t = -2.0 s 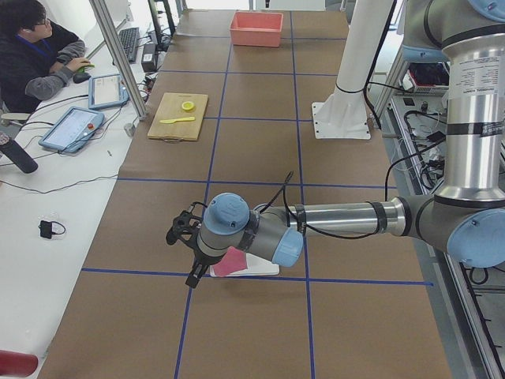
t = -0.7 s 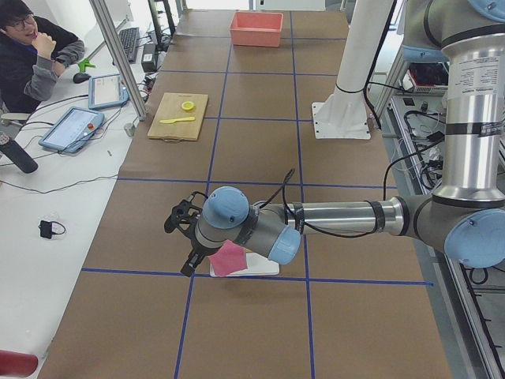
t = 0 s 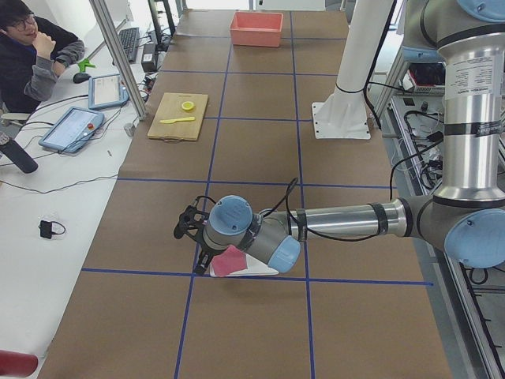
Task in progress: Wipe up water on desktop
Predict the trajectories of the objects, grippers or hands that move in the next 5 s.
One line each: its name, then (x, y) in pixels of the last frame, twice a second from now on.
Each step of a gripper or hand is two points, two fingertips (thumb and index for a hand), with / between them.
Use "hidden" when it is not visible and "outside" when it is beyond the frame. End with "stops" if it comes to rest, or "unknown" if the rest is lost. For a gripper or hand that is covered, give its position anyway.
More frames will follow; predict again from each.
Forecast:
pink cloth: (226, 259) (226, 259) (226, 259) (226, 258) (226, 257) (226, 256) (216, 245) (199, 210) (191, 177) (202, 145) (212, 119)
hand on the left: (43, 34)/(50, 37) (41, 33)/(48, 36) (39, 34)/(46, 37) (36, 33)/(42, 35) (35, 32)/(36, 31) (34, 31)/(29, 26) (35, 30)/(29, 24) (32, 30)/(25, 23) (29, 31)/(20, 23) (24, 32)/(14, 27) (32, 42)/(26, 40)
robot's left gripper: (201, 266)/(214, 240) (221, 268)/(229, 243) (226, 262)/(231, 246) (226, 257)/(230, 246) (228, 251)/(228, 250) (228, 248)/(228, 248) (214, 228)/(214, 228) (191, 195)/(191, 195) (191, 168)/(191, 167) (201, 132)/(201, 132) (212, 103)/(212, 103)
robot's right gripper: (259, 6)/outside (260, 6)/outside (260, 6)/outside (260, 6)/outside (260, 6)/outside (260, 6)/outside (257, 5)/outside (251, 4)/outside (247, 13)/(240, 7) (240, 27)/(233, 22) (236, 50)/(227, 42)

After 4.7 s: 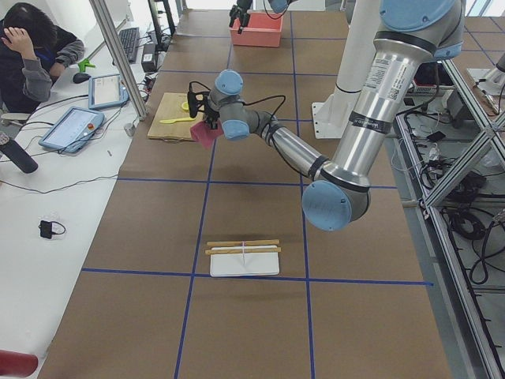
pink cloth: (206, 133) (216, 110) (226, 86) (231, 81) (236, 76) (238, 77) (239, 78) (239, 79) (241, 82) (240, 80) (235, 71)
hand on the left: (23, 32)/(12, 28) (38, 48)/(35, 48) (52, 64)/(58, 67) (53, 65)/(59, 68) (54, 66)/(60, 69) (56, 60)/(62, 63) (51, 53)/(57, 57) (37, 53)/(43, 56) (44, 60)/(50, 63) (49, 64)/(55, 67) (50, 64)/(56, 67)
hand on the right: (50, 72)/(52, 79) (50, 75)/(50, 83) (51, 78)/(47, 86) (51, 77)/(48, 85) (51, 77)/(48, 84) (56, 59)/(57, 60) (57, 51)/(60, 50) (46, 76)/(45, 84) (49, 77)/(47, 85) stops
robot's left gripper: (206, 121)/(206, 121) (216, 93)/(216, 92) (227, 75)/(227, 75) (234, 68)/(234, 67) (240, 64)/(240, 64) (242, 67)/(242, 67) (243, 68)/(243, 68) (243, 68)/(243, 68) (242, 70)/(242, 69) (242, 83)/(239, 68) (234, 105)/(233, 86)
robot's right gripper: (238, 35)/(230, 29) (238, 59)/(228, 51) (246, 75)/(235, 65) (248, 80)/(239, 70) (246, 80)/(240, 74) (245, 80)/(240, 73) (244, 79)/(242, 76) (243, 77)/(242, 77) (242, 76)/(242, 76) (238, 71)/(238, 71) (231, 63)/(231, 62)

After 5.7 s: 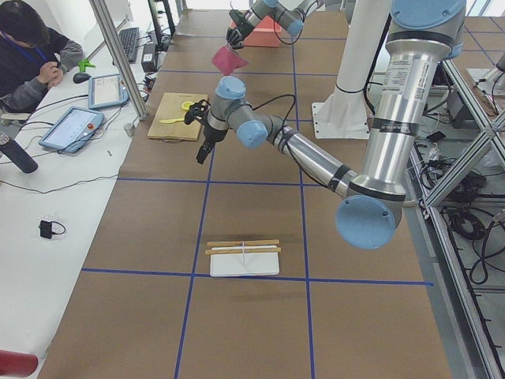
pink cloth: (227, 60) (237, 57) (247, 60) (257, 77) (256, 91) (255, 103) (258, 98) (261, 90) (266, 79) (269, 72) (267, 83)
robot's left gripper: (201, 162)/(211, 146) (177, 224)/(197, 207) (185, 267)/(205, 245) (186, 269)/(205, 247) stops
robot's right gripper: (223, 52)/(223, 52) (230, 47)/(230, 47) (245, 51)/(244, 50) (252, 72)/(252, 71) (250, 84)/(250, 84) (252, 99)/(252, 98) (256, 94)/(256, 94) (265, 77)/(264, 76) (270, 60)/(270, 60) (273, 61)/(273, 60) (267, 79)/(267, 79)

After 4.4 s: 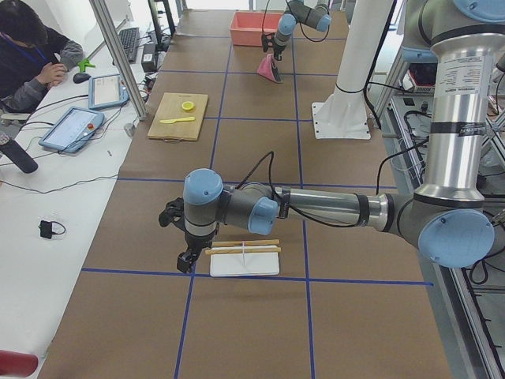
pink cloth: (270, 69) (268, 81) (263, 90) (257, 98) (251, 106) (246, 95) (241, 77) (244, 66) (242, 79) (241, 91) (239, 98)
robot's right gripper: (273, 58)/(273, 58) (268, 76)/(268, 76) (259, 90)/(259, 90) (251, 106)/(251, 105) (246, 103)/(246, 103) (240, 86)/(240, 86) (241, 66)/(241, 66) (244, 53)/(243, 53) (235, 72)/(234, 71) (239, 93)/(239, 92) (241, 108)/(241, 108)

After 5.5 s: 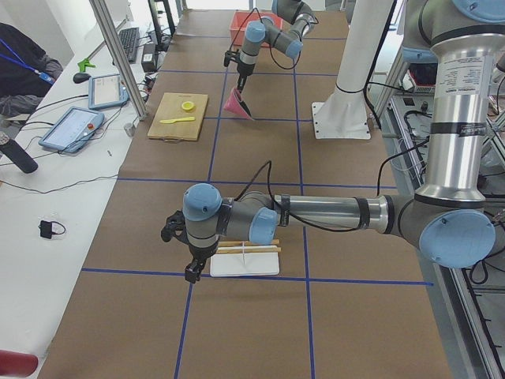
pink cloth: (238, 105) (239, 69) (246, 40) (259, 17) (271, 7) (274, 10) (275, 15) (271, 26) (270, 30) stops
robot's left gripper: (197, 278)/(212, 253) (219, 275)/(228, 247) (224, 274)/(232, 246) stops
robot's right gripper: (238, 95)/(238, 94) (237, 56)/(237, 55) (244, 29)/(244, 29) (258, 7)/(258, 7) outside (274, 0)/(274, 0) (277, 3)/(275, 0) (276, 3)/outside (276, 4)/outside (272, 4)/outside (263, 6)/outside

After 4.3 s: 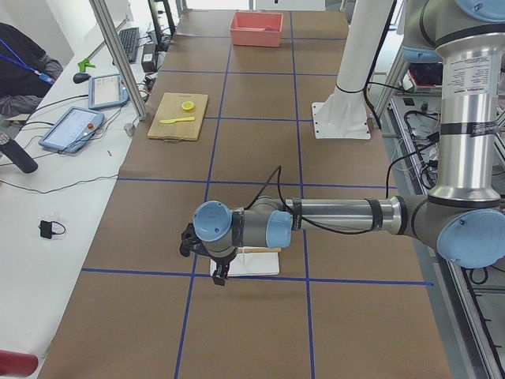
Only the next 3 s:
robot's left gripper: (224, 277)/(232, 249) (225, 277)/(232, 249) (224, 282)/(232, 253) (223, 289)/(231, 261) stops
robot's right gripper: (275, 4)/outside (266, 4)/outside (260, 6)/outside stops

